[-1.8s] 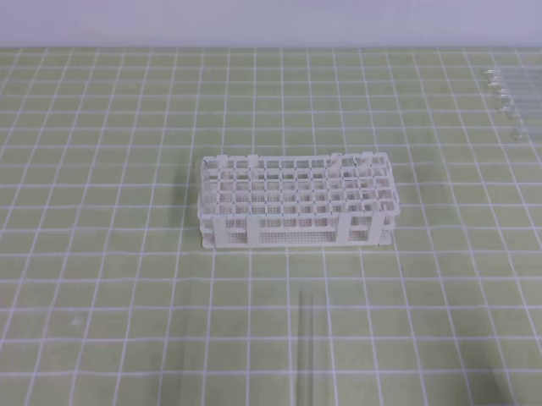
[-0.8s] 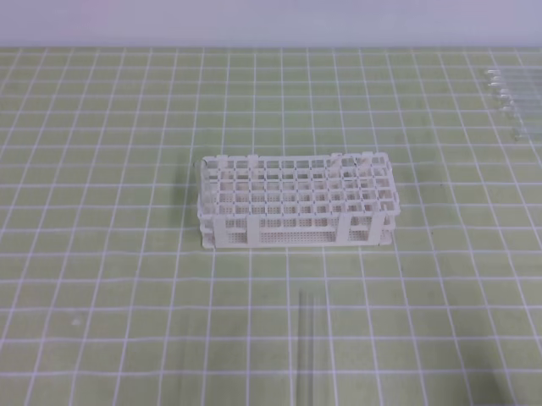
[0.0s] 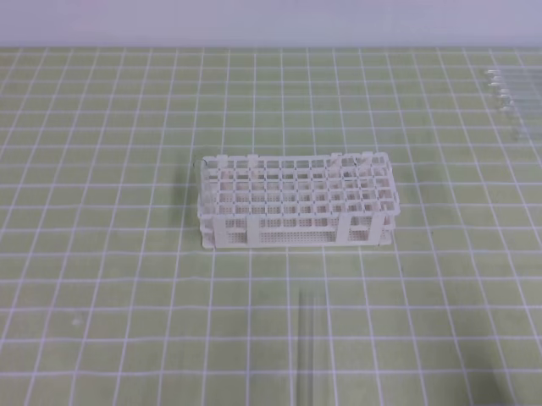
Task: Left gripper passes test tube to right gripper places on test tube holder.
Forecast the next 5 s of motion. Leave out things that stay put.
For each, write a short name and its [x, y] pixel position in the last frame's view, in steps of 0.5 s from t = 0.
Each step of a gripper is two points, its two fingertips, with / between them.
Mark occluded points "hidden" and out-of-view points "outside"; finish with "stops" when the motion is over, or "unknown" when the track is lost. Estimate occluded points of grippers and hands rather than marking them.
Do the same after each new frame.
clear glass test tube: [307, 352] [307, 352] [307, 352] [307, 352] [307, 352] [307, 352] [307, 352] hidden hidden [310, 253] [294, 290]
left gripper: outside outside [127, 296]/[91, 318] [251, 328]/[212, 342] [329, 361]/[286, 367] [331, 388]/[288, 386] [323, 397]/[288, 394] [313, 399]/[298, 399] [290, 330]/[294, 340] [271, 298]/[287, 315] [259, 321]/[274, 343]

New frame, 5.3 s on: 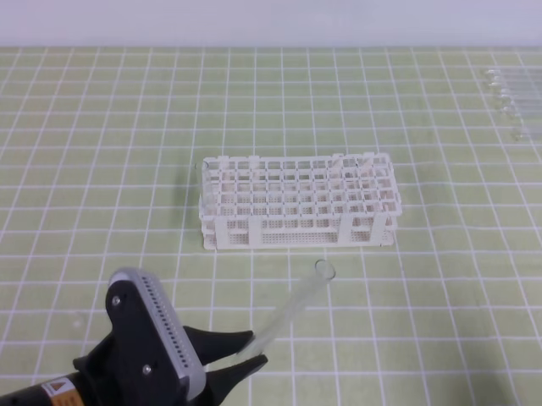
clear glass test tube: [285, 312] [305, 323] [353, 355] [375, 368] [388, 360] [402, 342] [415, 324] [431, 305] [435, 296] [436, 290] [438, 286]
left gripper: [252, 335]/[267, 359] [274, 347]/[288, 372] [321, 375]/[333, 399] [346, 384]/[356, 404] [362, 379]/[372, 403] [375, 364]/[387, 389] [388, 349]/[402, 374] [403, 332]/[418, 358] [410, 325]/[426, 352] [414, 321]/[430, 348] [418, 320]/[434, 346]
right gripper: outside outside outside outside outside outside outside [445, 212]/[430, 286] [442, 223]/[429, 286] [442, 228]/[431, 277] [442, 231]/[434, 268]

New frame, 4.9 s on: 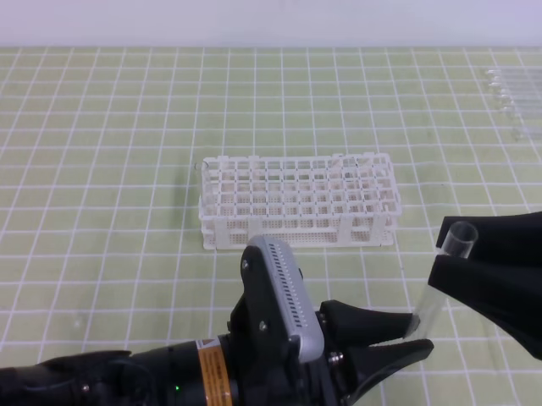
clear glass test tube: [437, 287] [444, 283] [445, 282] [440, 288] [440, 287] [447, 250] [448, 242] [454, 235] [464, 224] [461, 223] [447, 141]
left gripper: [417, 319]/[433, 345] [424, 322]/[440, 348] [429, 323]/[444, 349] [428, 322]/[447, 352] [412, 299]/[444, 349] [292, 285]/[320, 322] [155, 303]/[161, 314] [72, 341]/[82, 361] [69, 346]/[80, 367] stops
right gripper: [441, 232]/[433, 271] [445, 229]/[437, 258] [446, 228]/[439, 255] [443, 234]/[434, 261] [442, 233]/[434, 258] [462, 189]/[448, 211] [466, 179]/[451, 203] [471, 173]/[456, 196] [483, 164]/[465, 184] [468, 170]/[451, 188] [451, 86]/[431, 107]

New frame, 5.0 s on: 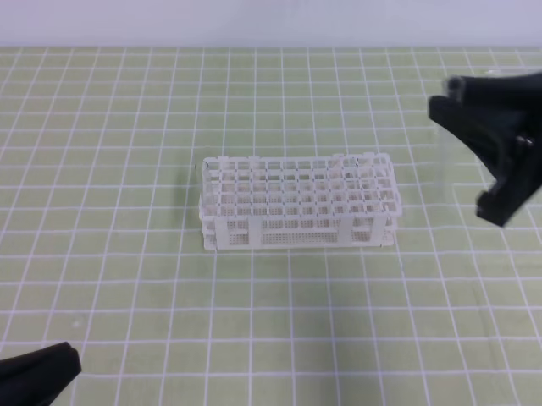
clear glass test tube: [447, 141] [379, 110] [323, 108] [289, 130] [256, 152] [223, 173] [223, 177] [223, 180] [224, 201] stops
right gripper: [451, 86]/[431, 107] [391, 51]/[369, 59] [329, 52]/[308, 58] [293, 76]/[274, 83] [258, 100]/[239, 109] [223, 124]/[204, 135] [222, 130]/[203, 141] [222, 135]/[204, 145] [228, 134]/[200, 152] [256, 93]/[225, 112] [367, 89]/[355, 99]

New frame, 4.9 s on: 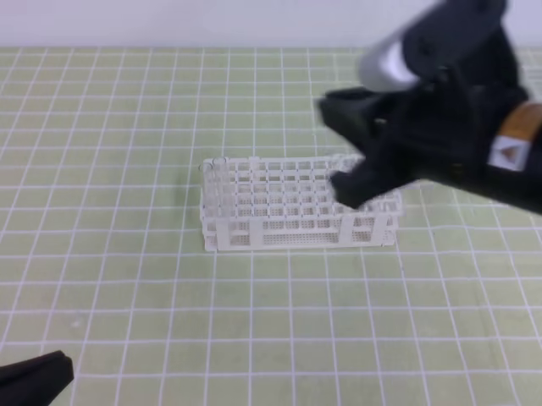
left gripper: [64, 354]/[73, 375] [64, 354]/[73, 375] [64, 354]/[73, 375] [64, 354]/[73, 375] [64, 354]/[73, 375] [48, 334]/[59, 354] [31, 313]/[44, 332] [21, 301]/[36, 320] outside outside outside
right gripper: [332, 95]/[320, 105] [505, 64]/[494, 76] outside outside outside outside outside outside outside outside outside

